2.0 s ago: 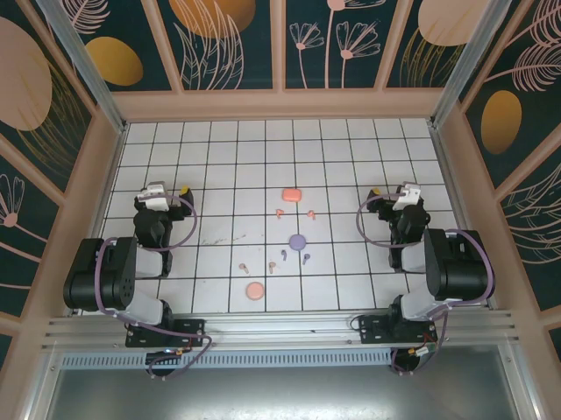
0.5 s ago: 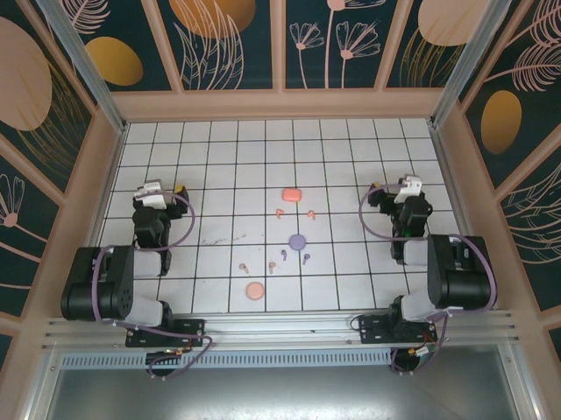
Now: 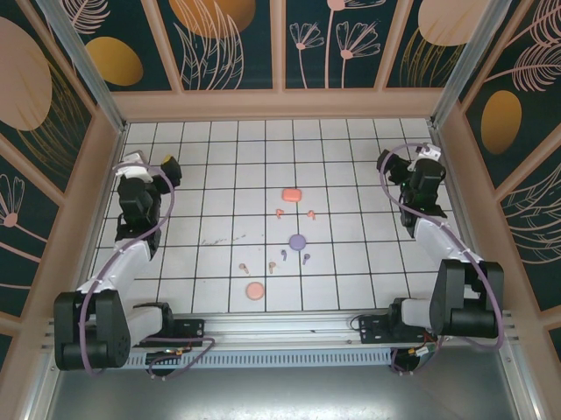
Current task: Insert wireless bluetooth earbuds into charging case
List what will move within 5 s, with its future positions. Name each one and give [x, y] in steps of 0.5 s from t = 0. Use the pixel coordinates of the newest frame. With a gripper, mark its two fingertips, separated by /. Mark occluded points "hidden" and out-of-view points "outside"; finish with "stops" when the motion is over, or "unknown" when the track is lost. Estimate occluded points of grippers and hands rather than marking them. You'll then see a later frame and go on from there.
coral pink charging case: [292, 194] [292, 194] [292, 194] [292, 194] [292, 194] [291, 194] [291, 192] [293, 178] [288, 156] [272, 147] [264, 148]
robot's left gripper: [140, 166]/[167, 157] [169, 173]/[193, 160] [190, 181]/[212, 167] [190, 174]/[213, 159] [192, 174]/[214, 160] [194, 176]/[216, 162] [195, 176]/[216, 161] [215, 161]/[232, 150] [244, 166]/[256, 163] [254, 160]/[262, 159] [256, 154]/[263, 153]
robot's right gripper: [388, 153]/[417, 162] [324, 187]/[348, 189] [292, 184]/[315, 187] [282, 185]/[306, 187] [280, 192]/[303, 192] [282, 193]/[300, 193] [282, 192]/[298, 193] [286, 170]/[301, 175] [285, 147]/[295, 158] [262, 134]/[272, 145] [256, 140]/[267, 151]

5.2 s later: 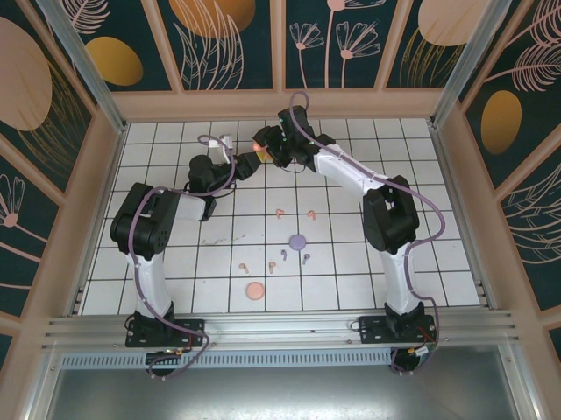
coral pink charging case: [261, 149] [260, 149] [260, 149] [262, 149] [270, 150] [275, 150] [279, 151] stops
robot's left gripper: [257, 153]/[263, 152] [258, 150]/[263, 149] [260, 148]/[263, 147] [261, 148]/[264, 148] [268, 152]/[270, 152] [278, 145]/[280, 145] [279, 149]/[280, 150] stops
robot's right gripper: [256, 140]/[267, 152] [255, 140]/[266, 152] [255, 141]/[265, 152] [254, 137]/[268, 153] [308, 135]/[323, 144] [292, 157]/[303, 153] [282, 154]/[291, 150] [290, 154]/[299, 152] [294, 160]/[300, 157] [292, 153]/[296, 151] [290, 153]/[294, 152]

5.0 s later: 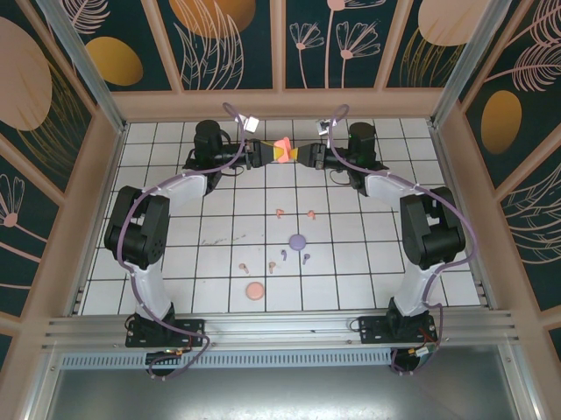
coral pink charging case: [282, 150] [284, 150] [289, 144] [296, 144] [302, 148] [297, 157] [289, 159] [285, 162] [283, 165] [282, 166] [280, 160]
robot's left gripper: [283, 149]/[284, 150] [285, 150]/[285, 151] [282, 148]/[286, 151] [277, 131]/[288, 140] [275, 135]/[287, 146] [275, 148]/[285, 158] [276, 159]/[283, 166] [277, 163]/[281, 168] [278, 166]/[281, 170] [279, 170]/[280, 172] [279, 173]/[280, 174]
robot's right gripper: [290, 153]/[294, 152] [289, 153]/[290, 153] [290, 150]/[290, 150] [308, 143]/[308, 143] [310, 149]/[310, 149] [307, 157]/[307, 156] [295, 159]/[295, 159] [289, 164]/[289, 163] [289, 164]/[289, 163] [288, 164]/[288, 164] [297, 167]/[305, 161]

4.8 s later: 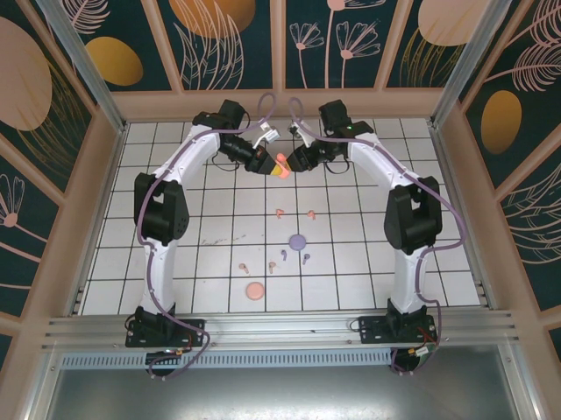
coral pink charging case: [282, 166] [277, 151] [257, 141] [231, 121] [221, 113] stops
robot's left gripper: [280, 171]/[280, 171] [275, 155]/[277, 157] [256, 144]/[259, 147] [233, 125]/[237, 127] [221, 115]/[226, 117] [222, 115]/[226, 117] stops
robot's right gripper: [286, 164]/[291, 160] [302, 172]/[313, 167] [300, 186]/[314, 187] [283, 194]/[296, 195] [275, 204]/[289, 205] [274, 208]/[287, 209] [273, 208]/[285, 209] [274, 209]/[284, 210] [274, 209]/[284, 210] stops

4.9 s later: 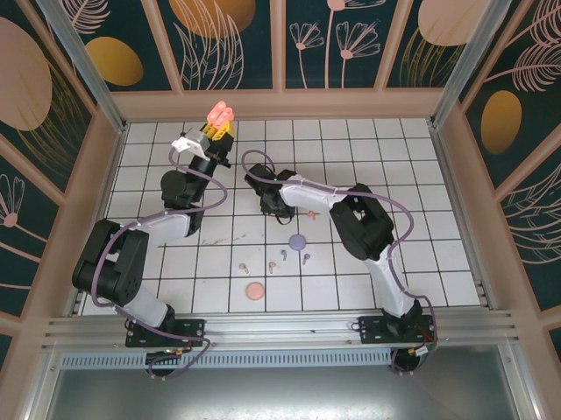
coral pink charging case: [220, 115] [223, 116] [229, 120] [238, 120] [252, 118] [262, 118] [265, 120] [266, 122] stops
robot's left gripper: [222, 119]/[227, 121] [225, 120]/[229, 122] [230, 123]/[235, 126] [238, 124]/[243, 128] [254, 121]/[258, 124] [262, 122]/[266, 126] [265, 124]/[269, 128] [267, 126]/[271, 130] stops
robot's right gripper: [274, 210]/[280, 211] [277, 208]/[282, 208] [285, 167]/[289, 167] [287, 121]/[293, 122] [284, 108]/[289, 108] [273, 113]/[278, 111] [265, 118]/[269, 116] [263, 120]/[267, 119] [264, 117]/[268, 115] stops

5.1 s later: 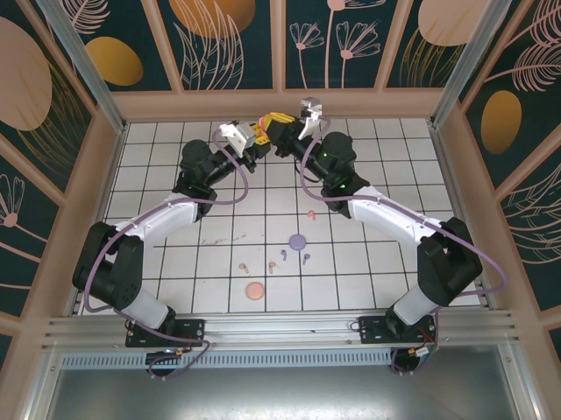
coral pink charging case: [269, 124] [270, 124] [270, 124] [268, 124] [265, 131] [262, 135] stops
robot's left gripper: [270, 128]/[274, 132] [271, 128]/[274, 132] [270, 129]/[274, 133] [269, 127]/[273, 131] [266, 134]/[270, 137] [263, 140]/[267, 144] stops
robot's right gripper: [268, 116]/[271, 114] [269, 120]/[272, 118] [265, 123]/[273, 119] [261, 116]/[280, 110] [306, 107]/[324, 110] [304, 191]/[321, 195] [304, 205]/[319, 202] [302, 212]/[315, 207] stops

